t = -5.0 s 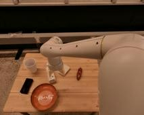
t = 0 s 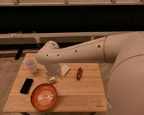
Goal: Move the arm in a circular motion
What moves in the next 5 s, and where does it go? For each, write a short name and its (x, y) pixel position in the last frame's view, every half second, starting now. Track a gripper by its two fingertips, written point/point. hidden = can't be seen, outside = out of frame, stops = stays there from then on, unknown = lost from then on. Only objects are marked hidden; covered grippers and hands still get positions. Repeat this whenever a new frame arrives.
robot's right gripper: (48, 80)/(63, 78) (48, 80)/(63, 78) (49, 81)/(64, 79) (50, 80)/(65, 78) (51, 80)/(65, 78) (51, 80)/(66, 78) (52, 80)/(66, 78) (52, 79)/(67, 77) (53, 79)/(67, 77) (53, 79)/(68, 76) (54, 79)/(69, 77)

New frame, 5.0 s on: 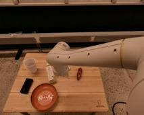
robot's right gripper: (54, 79)/(69, 77) (56, 78)/(70, 76) (56, 77)/(71, 75) (57, 77)/(71, 75) (57, 77)/(71, 75) (57, 77)/(72, 74) stops

